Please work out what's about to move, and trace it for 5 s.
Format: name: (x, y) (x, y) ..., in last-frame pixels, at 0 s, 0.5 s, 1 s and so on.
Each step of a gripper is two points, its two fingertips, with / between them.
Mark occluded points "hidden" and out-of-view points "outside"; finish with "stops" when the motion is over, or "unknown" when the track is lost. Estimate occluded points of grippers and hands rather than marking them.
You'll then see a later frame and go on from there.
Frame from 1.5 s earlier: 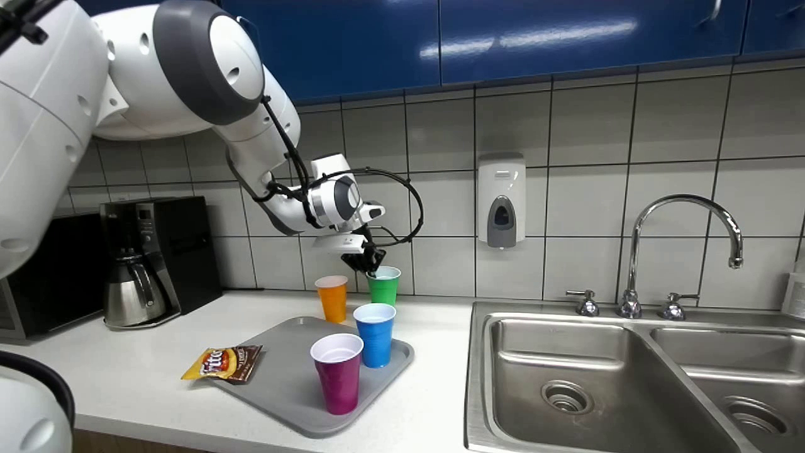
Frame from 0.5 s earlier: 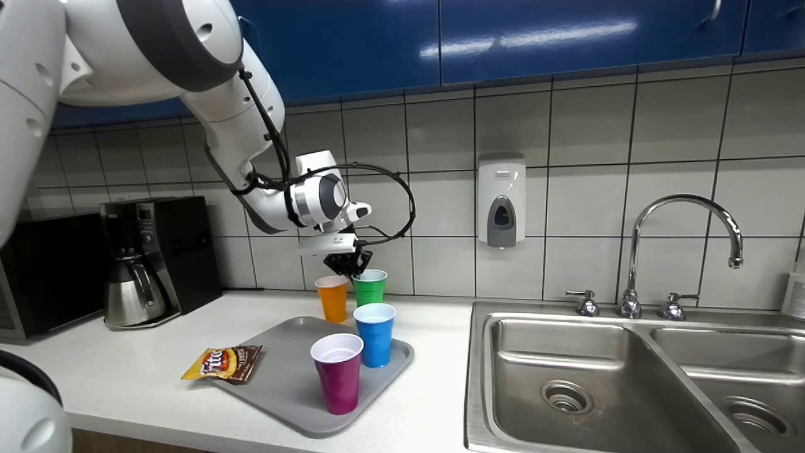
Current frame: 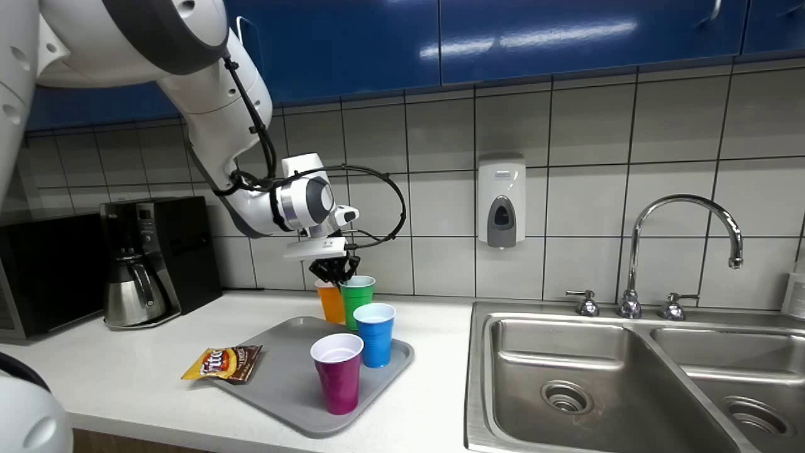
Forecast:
green plastic cup: (357, 302) (353, 305) (348, 307) (344, 309) (338, 306) (335, 318) (330, 323) stops
gripper: (345, 292)/(344, 292) (337, 297)/(335, 297) (334, 302)/(333, 303) (330, 299)/(328, 300) (324, 296)/(323, 296) (321, 308)/(319, 309) (315, 315)/(314, 316) (310, 318)/(308, 318) (312, 317)/(310, 318) stops

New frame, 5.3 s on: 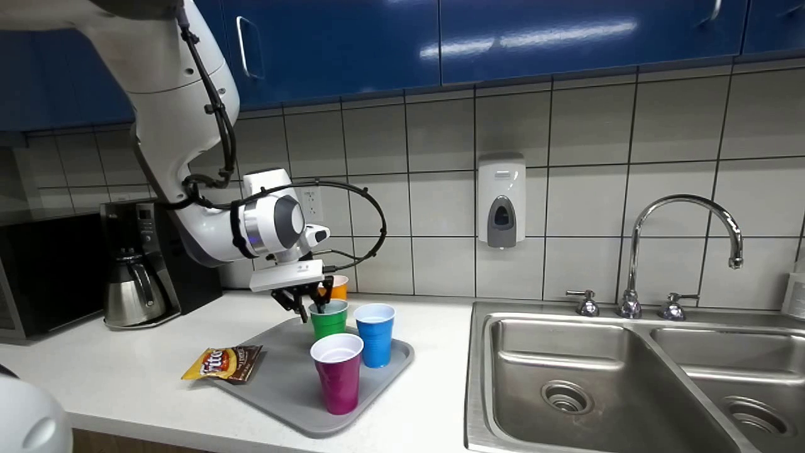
gripper: (322, 317)/(306, 320) (332, 306)/(297, 314) (340, 290)/(306, 296) (339, 284)/(306, 287) (330, 282)/(299, 285) (328, 279)/(298, 281) (328, 280)/(299, 281) (331, 280)/(303, 282) (333, 284)/(305, 286) (335, 287)/(310, 289) (328, 290)/(319, 290)

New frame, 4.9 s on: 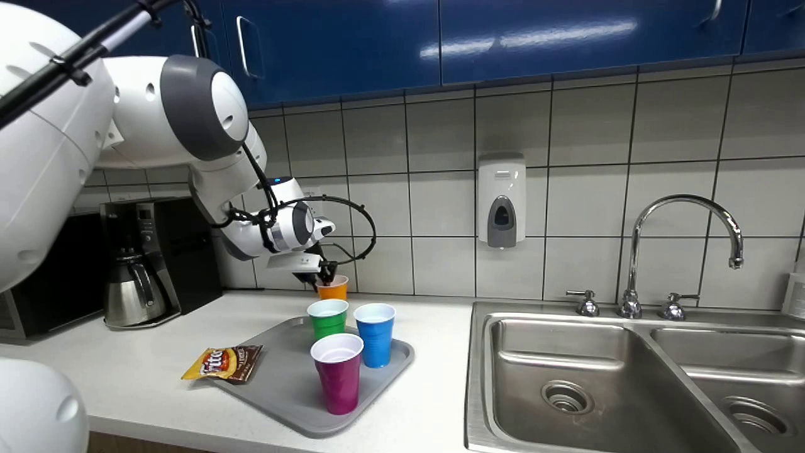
orange plastic cup: (333, 298) (337, 296) (340, 288) (338, 279) (335, 275) (328, 274) (319, 276) (305, 287) (296, 302) (291, 314) (287, 320)
gripper: (329, 290)/(318, 290) (326, 288)/(325, 288) (331, 279)/(330, 279) (327, 270)/(326, 270) (328, 263)/(327, 264) (314, 268)/(313, 268) (309, 264)/(308, 264) (294, 278)/(293, 278) (281, 295)/(280, 296) (280, 305)/(279, 306) (276, 310)/(274, 310)

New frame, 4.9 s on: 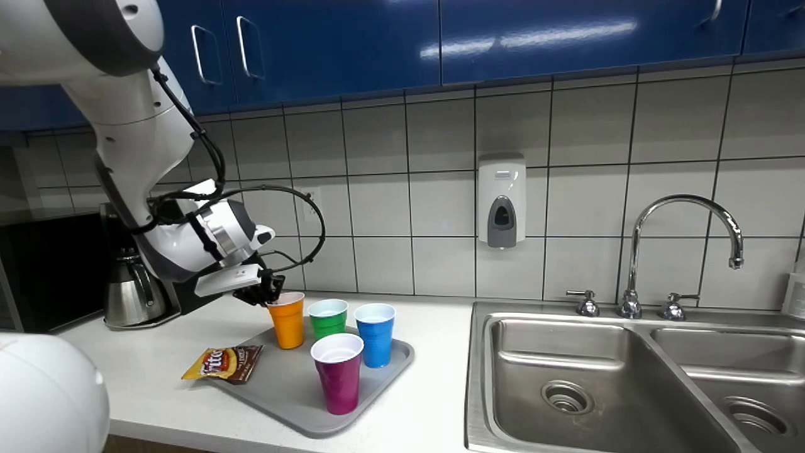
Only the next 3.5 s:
gripper: (276, 310)/(275, 311) (276, 309)/(273, 310) (283, 307)/(263, 312) (282, 295)/(250, 301) (284, 282)/(252, 287) (293, 268)/(260, 271) (307, 264)/(275, 266) (316, 270)/(283, 270)

